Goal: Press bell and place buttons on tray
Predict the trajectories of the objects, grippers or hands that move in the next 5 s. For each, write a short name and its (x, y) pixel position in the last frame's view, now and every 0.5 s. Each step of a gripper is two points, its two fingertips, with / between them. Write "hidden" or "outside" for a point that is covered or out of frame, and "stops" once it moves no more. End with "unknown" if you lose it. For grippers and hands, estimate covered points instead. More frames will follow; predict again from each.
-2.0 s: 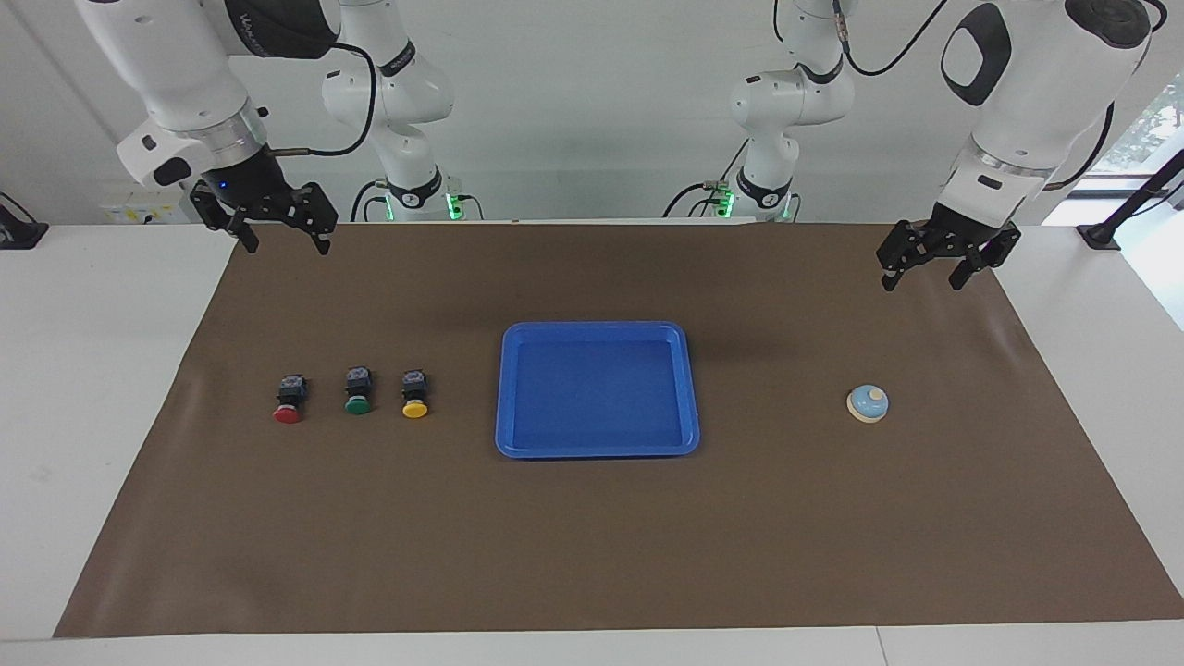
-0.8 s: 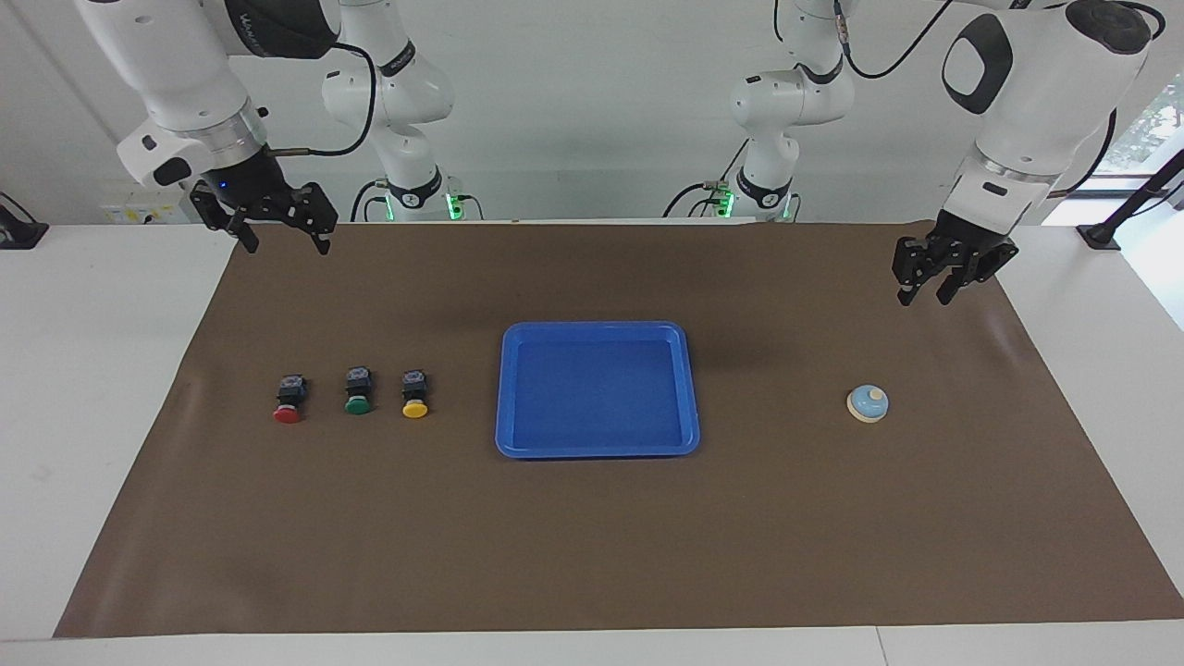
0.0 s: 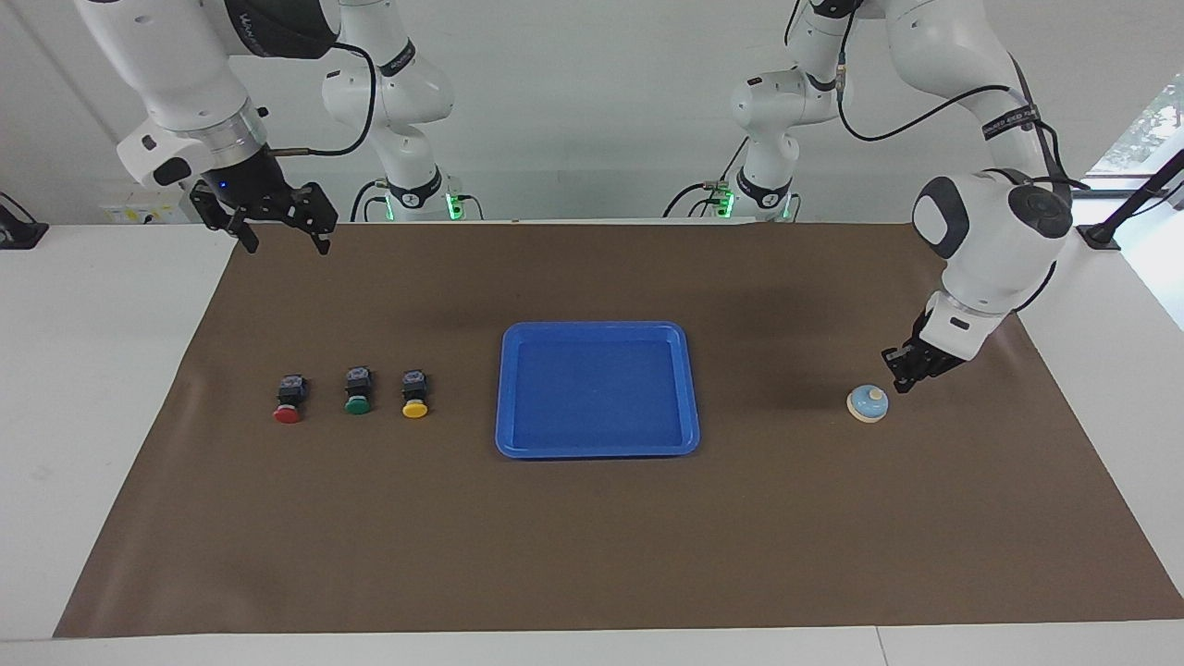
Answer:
left gripper: (252, 250)/(324, 252) (252, 250)/(324, 252) (252, 250)/(324, 252) (252, 250)/(324, 252) (252, 250)/(324, 252) (252, 250)/(324, 252) (252, 250)/(324, 252) (250, 254)/(322, 255) (255, 295)/(325, 297) (236, 374)/(303, 373) (242, 396)/(301, 398)
right gripper: (897, 390)/(905, 390) (875, 394)/(882, 394) (872, 395)/(880, 395) (909, 357)/(919, 357) (912, 294)/(952, 290) (905, 281)/(967, 276) stops

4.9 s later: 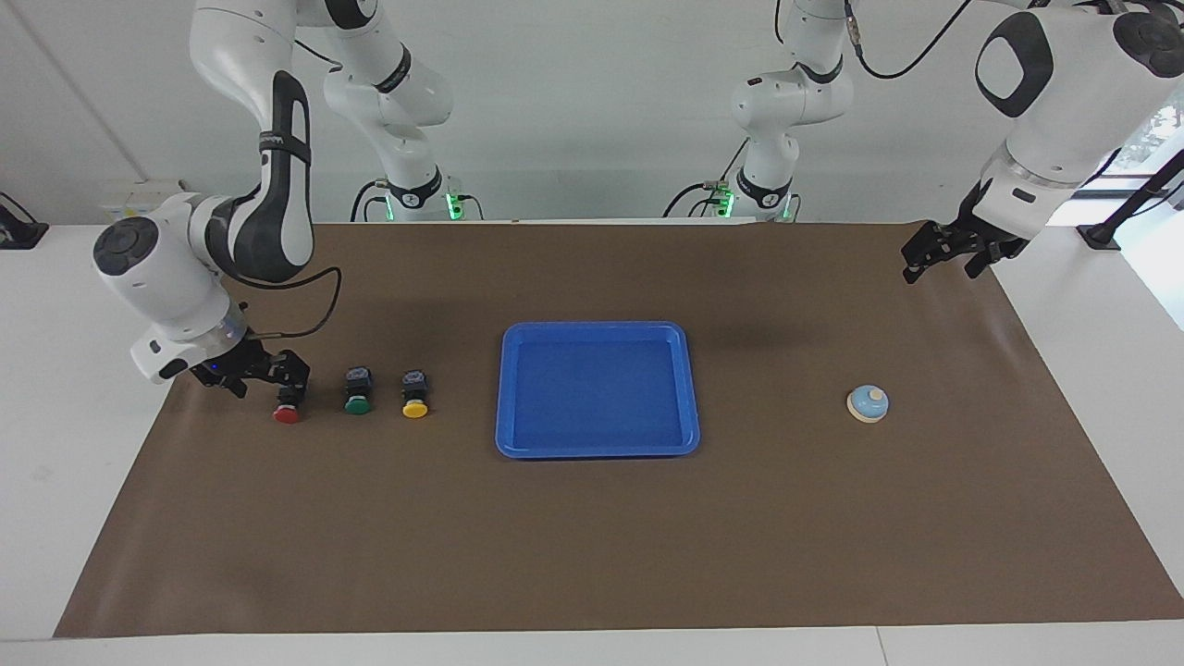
red push button: (289, 398) (289, 398) (289, 398) (285, 402) (376, 397) (480, 398) (532, 411) (544, 414) stops
left gripper: (240, 396)/(300, 398) (255, 400)/(308, 399) (267, 404)/(311, 402) (273, 408)/(301, 407) (367, 402)/(390, 402) (467, 400)/(495, 400) (513, 409)/(548, 409) (488, 412)/(548, 412) (341, 426)/(404, 425) (326, 418)/(384, 416) (331, 413)/(382, 409)

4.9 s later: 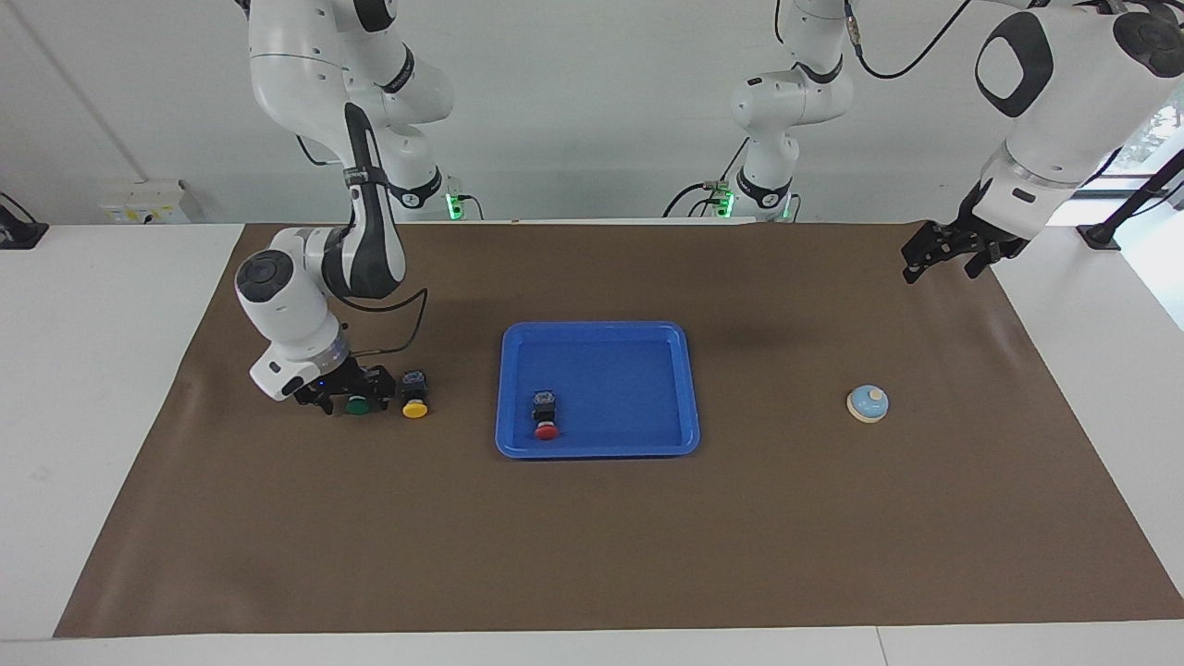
green push button: (357, 390) (357, 390) (373, 389) (473, 370) (553, 366) (578, 383) (582, 391) stops
left gripper: (329, 413)/(383, 409) (341, 413)/(374, 410) (362, 411)/(388, 409) (461, 389)/(489, 389) (540, 385)/(569, 386) (564, 403)/(592, 405) (556, 407)/(595, 409) (500, 411)/(560, 413) (406, 417)/(466, 416) (376, 406)/(433, 403) (393, 396)/(438, 392)

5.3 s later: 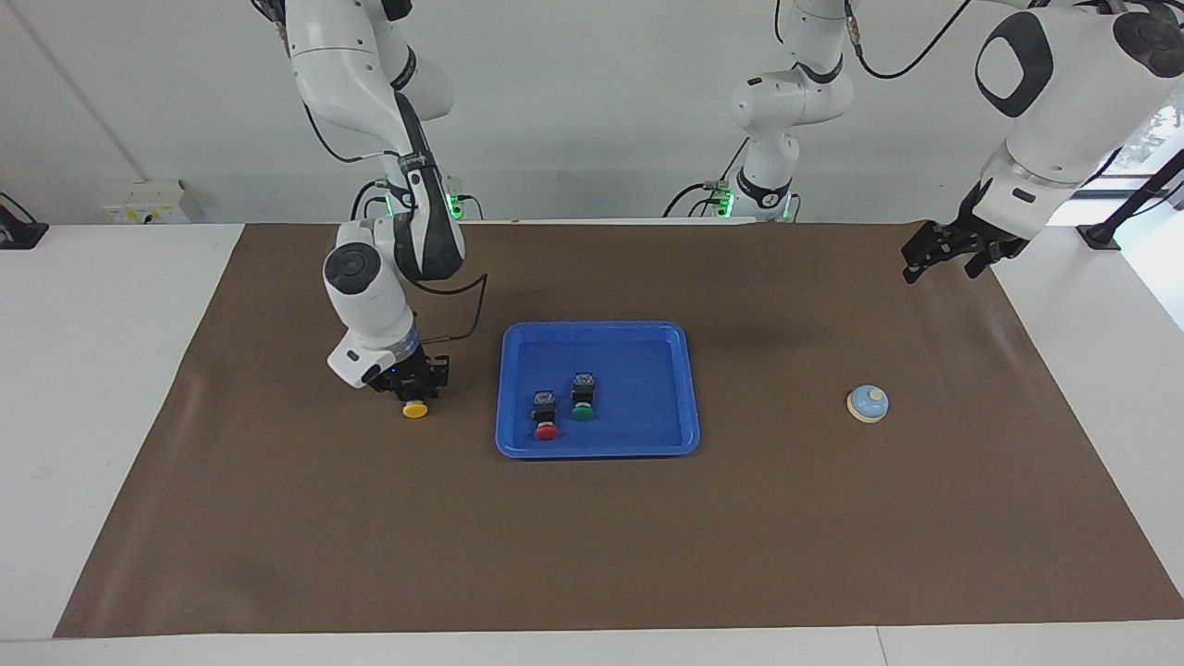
yellow push button: (414, 394) (418, 389) (535, 374) (623, 391) (633, 407) stops
left gripper: (403, 400)/(427, 398) (405, 394)/(431, 393) (522, 376)/(548, 376) (611, 393)/(636, 393) (616, 401)/(650, 402) (565, 395)/(626, 397) (456, 356)/(522, 359) (335, 310)/(402, 313) (243, 276)/(309, 280) stops

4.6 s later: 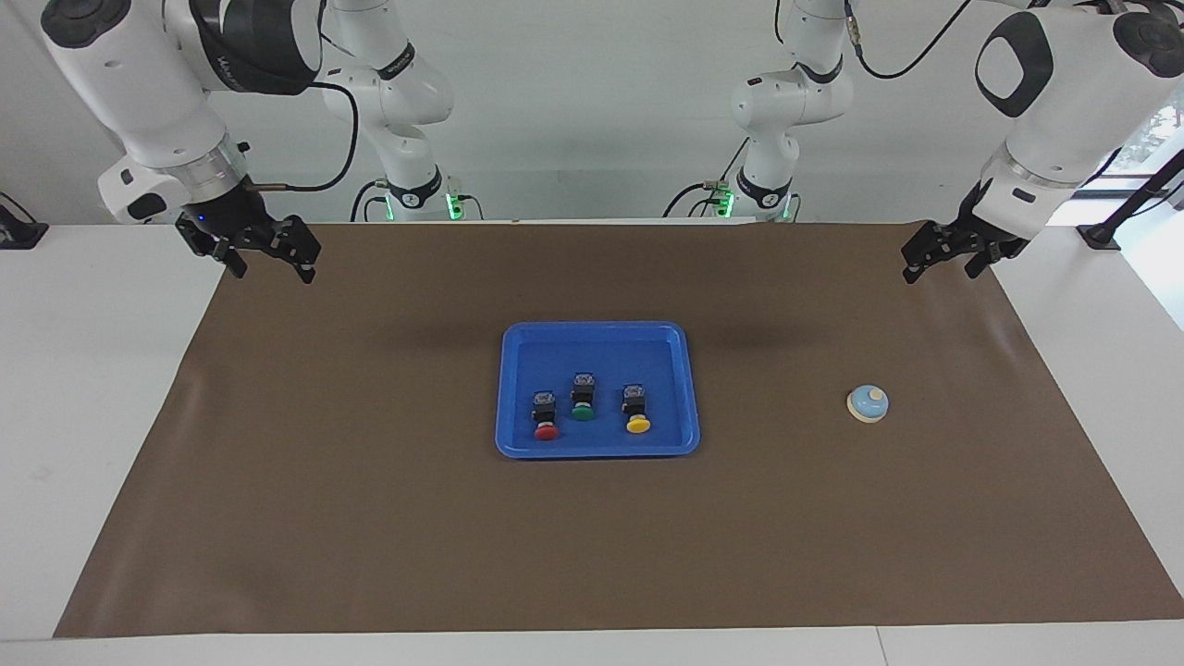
right gripper: (910, 281)/(971, 276) (910, 281)/(971, 276) (905, 281)/(968, 276) (912, 320)/(931, 318) (879, 365)/(887, 365) (875, 392)/(882, 392) (886, 401)/(894, 401) (906, 372)/(927, 370) (908, 338)/(949, 334) (892, 306)/(952, 301) (884, 292)/(946, 288)

